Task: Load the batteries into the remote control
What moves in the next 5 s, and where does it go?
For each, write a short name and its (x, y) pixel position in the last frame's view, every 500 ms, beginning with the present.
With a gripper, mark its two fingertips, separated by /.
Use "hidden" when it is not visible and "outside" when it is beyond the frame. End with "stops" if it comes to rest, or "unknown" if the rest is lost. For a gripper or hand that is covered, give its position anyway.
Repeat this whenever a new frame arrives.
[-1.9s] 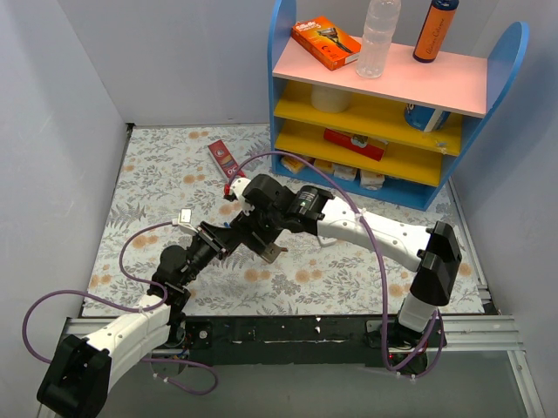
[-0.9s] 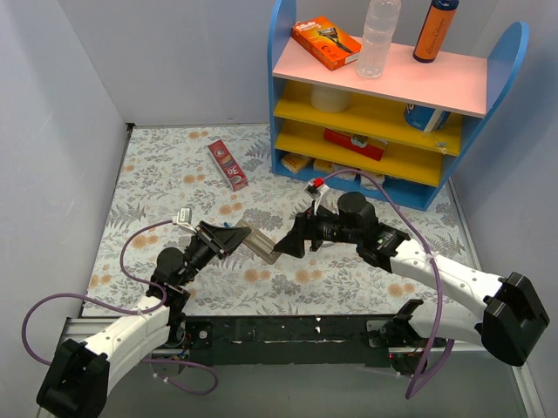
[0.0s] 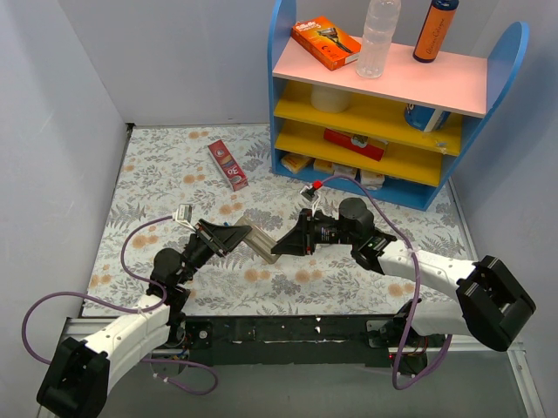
beige-backed remote control: (258, 241) (260, 237) (234, 227) hidden hidden (180, 232) (180, 232) (180, 232) (180, 232) hidden hidden
white remote control: (322, 226) (322, 226) (322, 226) (322, 226) (322, 226) (322, 226) (322, 226) (322, 226) (322, 226) (315, 226) (305, 226)
robot's left gripper: (250, 227)/(250, 226) (252, 223)/(253, 221) (236, 202)/(242, 200) (184, 217)/(190, 218) (163, 221)/(178, 225) (169, 213)/(199, 211) (195, 198)/(225, 191) (204, 201)/(234, 199) (208, 202)/(238, 201) (220, 204)/(248, 204) (241, 200)/(262, 203)
robot's right gripper: (272, 249)/(273, 247) (277, 244)/(288, 231) (312, 231)/(335, 219) (326, 235)/(351, 223) (330, 239)/(356, 228) (328, 239)/(355, 229) (320, 225)/(347, 214) (314, 221)/(339, 213) (313, 236)/(332, 230) (317, 238)/(331, 233) (302, 229)/(313, 221)

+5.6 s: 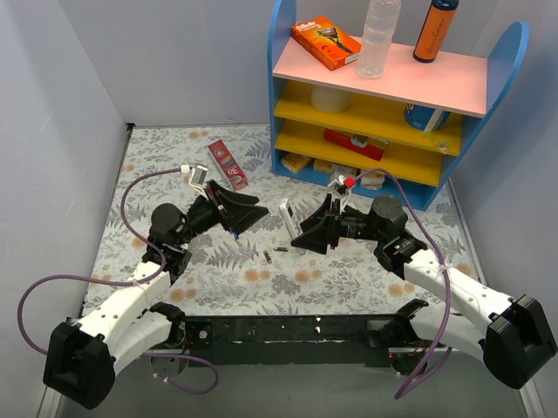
white remote control: (292, 226) (286, 228) (279, 233) (277, 231) (271, 224) (264, 226) (266, 226) (271, 226) (269, 232) (269, 234) (265, 229)
robot's left gripper: (258, 198)/(268, 208) (272, 206)/(274, 219) (276, 211)/(277, 222) (273, 212)/(275, 216) (259, 205)/(267, 203) (253, 209)/(262, 205) (245, 201)/(263, 199) (256, 208)/(266, 215) (266, 210)/(267, 219) (266, 215)/(267, 218) (262, 205)/(265, 204)
robot's right gripper: (291, 240)/(293, 229) (286, 242)/(287, 231) (280, 245)/(280, 235) (277, 246)/(277, 236) (269, 243)/(278, 227) (266, 233)/(268, 231) (271, 232)/(272, 231) (279, 233)/(279, 233) (277, 241)/(277, 241) (276, 244)/(275, 244) (277, 236)/(282, 218)

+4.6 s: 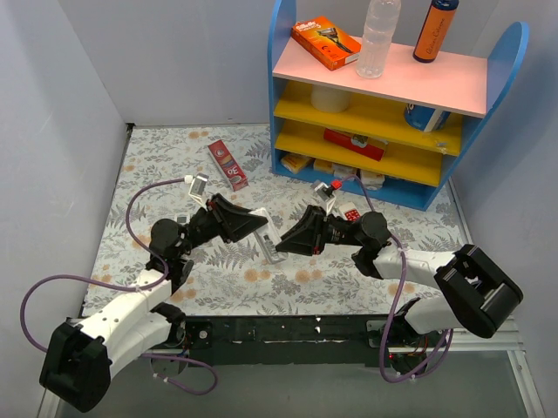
white remote control: (269, 235) (263, 227) (263, 235) (265, 237) (265, 237) (264, 236) (261, 235) (261, 232) (262, 230) (261, 229) (259, 224)
robot's left gripper: (265, 214)/(266, 216) (261, 206)/(265, 205) (261, 215)/(266, 213) (264, 216)/(268, 214) (265, 215)/(268, 213) (265, 216)/(269, 214) (263, 216)/(266, 213) (259, 214)/(263, 212) (257, 211)/(262, 208) (257, 215)/(262, 212) (253, 201)/(258, 198)
robot's right gripper: (276, 245)/(275, 241) (278, 231)/(285, 210) (281, 247)/(285, 216) (275, 252)/(277, 221) (272, 251)/(274, 223) (269, 251)/(270, 233) (269, 247)/(270, 238) (270, 243)/(271, 238) (278, 232)/(278, 229) (281, 229)/(282, 226) (285, 234)/(291, 223)

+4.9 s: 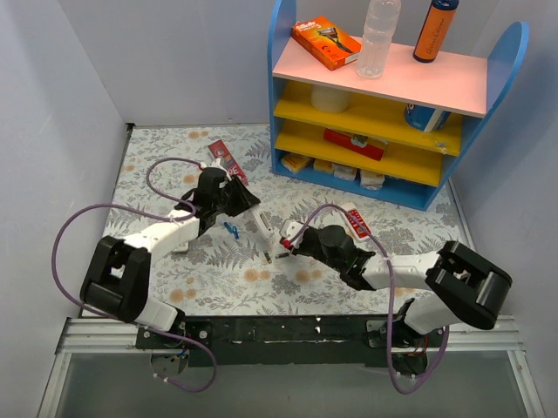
white remote control: (261, 222) (249, 234) (241, 236) (237, 238) (237, 238) (237, 238) (239, 238) (242, 240) stops
small black battery: (267, 257) (267, 257) (267, 257) (267, 257) (267, 257) (268, 257) (276, 265) (291, 297) (291, 301) stops
robot's left gripper: (254, 204)/(259, 201) (245, 214)/(249, 214) (236, 220)/(241, 221) (233, 219)/(238, 220) (231, 219)/(237, 220) (231, 219)/(236, 220) (233, 218)/(238, 219) (233, 221)/(237, 220) stops
robot's right gripper: (286, 232)/(290, 224) (284, 246)/(289, 233) (280, 255)/(283, 243) (272, 256)/(275, 246) (259, 247)/(262, 243) (261, 253)/(264, 250) (269, 247)/(269, 247) (273, 233)/(275, 231) (284, 252)/(288, 244) (280, 258)/(282, 250) (280, 254)/(281, 252)

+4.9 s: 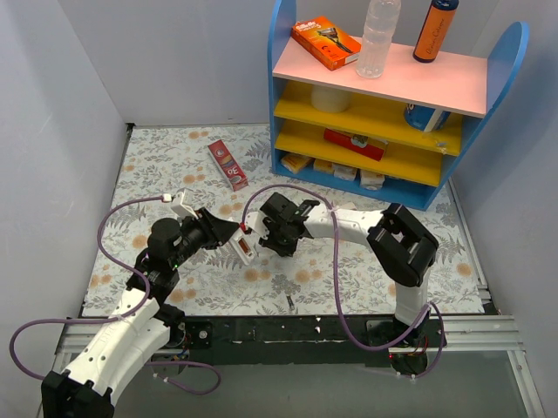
white remote control: (242, 241) (246, 245) (251, 242) (253, 241) (254, 241) (251, 241) (248, 241) (247, 239) stops
robot's left gripper: (234, 224)/(238, 223) (238, 226)/(242, 225) (243, 224)/(246, 223) (245, 222)/(248, 221) (245, 223)/(247, 222) stops
robot's right gripper: (280, 255)/(281, 252) (283, 248)/(283, 248) (270, 226)/(270, 226) (253, 232)/(253, 232) (253, 236)/(253, 236) (252, 238)/(252, 238) (249, 241)/(251, 238) (249, 241)/(252, 237) (252, 237)/(255, 234) stops

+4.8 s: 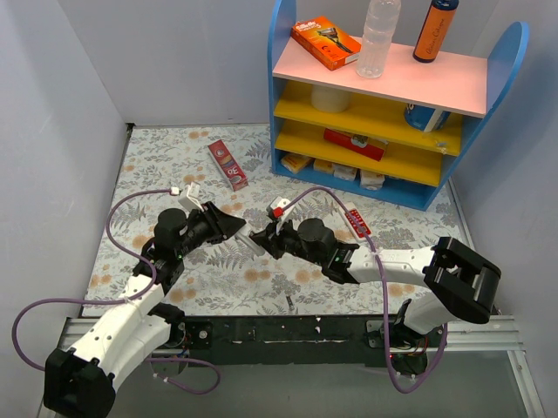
white remote control: (249, 236) (247, 236) (245, 236) (246, 236) (246, 235) (247, 237) (243, 237) (248, 238) (253, 243) (255, 247) (252, 241)
robot's left gripper: (240, 221)/(245, 220) (238, 223)/(243, 222) (234, 222)/(238, 220) (238, 221)/(243, 220) (240, 222)/(244, 221) (238, 223)/(243, 222) (238, 223)/(244, 221) (244, 220)/(251, 219) (252, 236)/(259, 236) (253, 237)/(260, 238) (247, 225)/(254, 224)
robot's right gripper: (254, 236)/(254, 235) (250, 236)/(250, 236) (252, 242)/(252, 242) (252, 241)/(254, 238) (248, 239)/(251, 235) (252, 241)/(255, 239) (272, 243)/(283, 235) (275, 249)/(288, 243) (273, 251)/(286, 246) (274, 252)/(286, 247) (270, 242)/(281, 237)

